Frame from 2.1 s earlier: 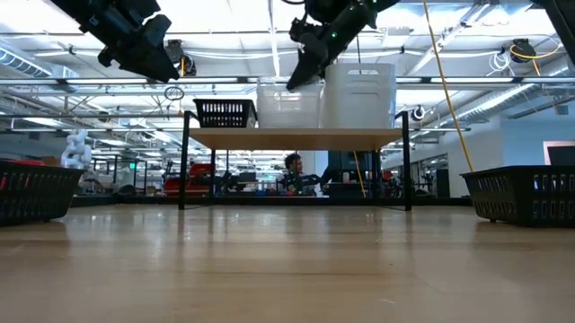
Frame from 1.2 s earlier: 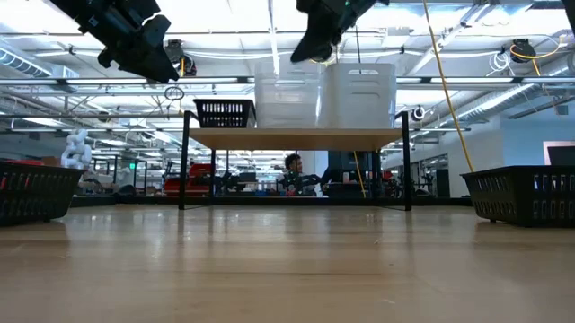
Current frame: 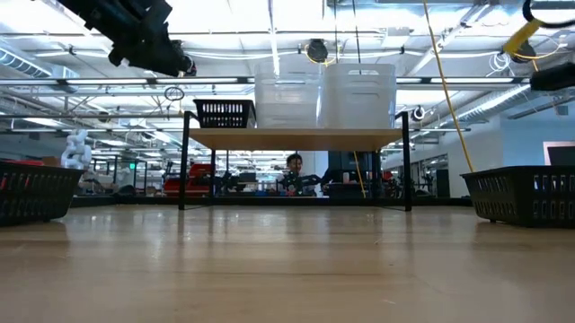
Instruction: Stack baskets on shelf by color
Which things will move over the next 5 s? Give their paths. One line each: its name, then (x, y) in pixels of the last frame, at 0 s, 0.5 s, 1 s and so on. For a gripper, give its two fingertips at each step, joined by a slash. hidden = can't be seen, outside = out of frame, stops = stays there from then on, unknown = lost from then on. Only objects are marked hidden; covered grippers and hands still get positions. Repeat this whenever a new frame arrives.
black slotted plastic basket: (530, 196) (530, 196) (485, 181) (453, 187) (437, 194) (431, 194) (429, 195) (410, 120) (298, 44) (202, 27) (215, 59)
robot's left gripper: (179, 74)/(188, 70) (174, 81)/(183, 77) (169, 87)/(177, 83) (169, 86)/(178, 82) (169, 86)/(178, 82) (169, 85)/(178, 81) (167, 87)/(175, 83) (170, 83)/(179, 78) (167, 31)/(170, 21) (150, 45)/(154, 38) (144, 54)/(149, 49)
robot's right gripper: outside outside outside (547, 123)/(536, 124) (566, 158)/(507, 158) (527, 141)/(520, 142) (536, 152)/(485, 153) (497, 138)/(494, 138) outside outside (220, 31)/(220, 31)

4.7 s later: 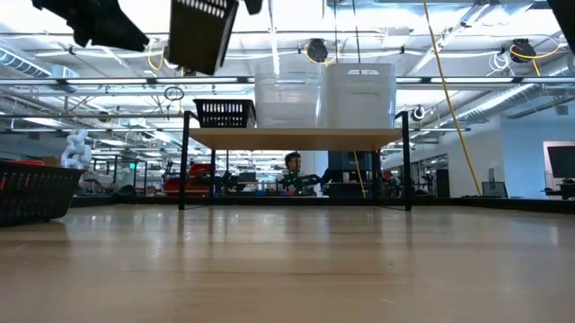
black slotted plastic basket: (203, 30) (224, 79) (225, 98) (225, 108) (225, 110) (225, 110) (225, 110) hidden (225, 110) hidden hidden
black slotted plastic basket: (22, 192) (22, 192) (22, 192) (22, 192) (22, 192) (22, 192) (20, 187) (11, 180) (4, 187) (2, 183) (3, 188)
robot's left gripper: (147, 50)/(151, 44) (141, 59)/(146, 54) (139, 62)/(144, 57) (139, 62)/(145, 56) (142, 57)/(148, 50) (144, 56)/(150, 50) (143, 57)/(150, 51) (144, 57)/(150, 52) (142, 59)/(149, 55) (142, 60)/(149, 55) (132, 73)/(139, 69)
robot's right gripper: outside (223, 47)/(223, 47) (224, 73)/(224, 72) (225, 81)/(225, 74) (140, 62)/(139, 54) (78, 149)/(72, 133) (66, 180)/(61, 159) (71, 185)/(70, 185) (35, 183)/(25, 154) (19, 200)/(17, 163) (23, 185)/(26, 152)

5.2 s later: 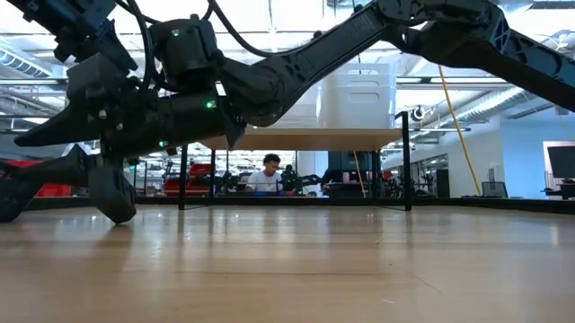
black slotted plastic basket: (4, 189) (4, 189) (4, 189) (4, 189) hidden hidden hidden hidden hidden (25, 33) (114, 57)
robot's left gripper: (131, 74)/(139, 70) (131, 74)/(139, 70) (132, 74)/(139, 70) (130, 76)/(138, 72) (127, 79)/(135, 75) (121, 92)/(126, 87) (33, 136)/(37, 123) outside outside outside outside
robot's right gripper: (23, 195)/(24, 163) (44, 197)/(47, 180) (45, 199)/(48, 188) (58, 211)/(58, 211) (167, 72)/(166, 72) (89, 85)/(98, 80) (136, 109)/(143, 103) (297, 40)/(296, 45) (387, 36)/(381, 45) (395, 41)/(387, 50) (395, 46)/(388, 54)

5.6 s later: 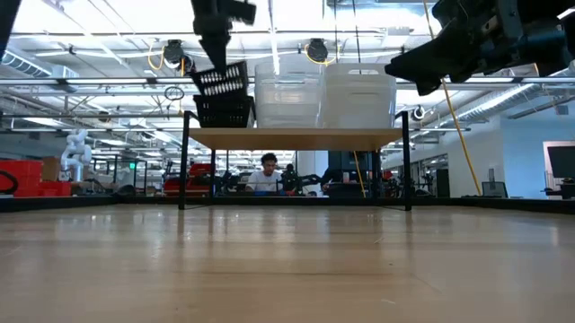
black slotted plastic basket: (221, 85) (221, 94) (221, 101) (222, 105) (223, 107) stops
robot's left gripper: (224, 75)/(224, 75) (221, 80)/(220, 80) (227, 77)/(227, 77) (229, 94)/(228, 94) (236, 79)/(236, 79) (227, 40)/(227, 38) (183, 86)/(182, 84) (170, 119)/(170, 117) (155, 121)/(154, 119) (148, 103)/(146, 100) (144, 87)/(140, 83)
robot's right gripper: (394, 61)/(389, 66) (395, 64)/(390, 69) (393, 65)/(389, 70) (394, 65)/(389, 70) (392, 62)/(388, 67) outside outside (459, 36)/(450, 43) (482, 30)/(469, 38) (464, 43)/(454, 50) (460, 31)/(451, 39)

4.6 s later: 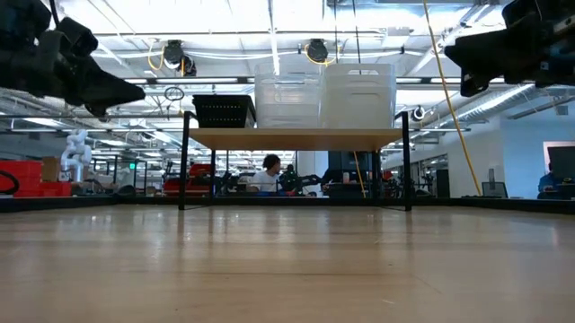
robot's left gripper: (145, 97)/(143, 94) (143, 87)/(140, 83) (142, 85)/(139, 81) (145, 85)/(142, 80) (139, 58)/(136, 53) (138, 60)/(134, 57) (146, 94)/(143, 92) (136, 90)/(133, 88) (146, 84)/(143, 81) stops
robot's right gripper: (459, 42)/(450, 49) (460, 33)/(451, 40) (460, 51)/(451, 57) (459, 48)/(451, 53) (459, 56)/(452, 60) (458, 45)/(454, 48) (456, 47)/(455, 47) stops

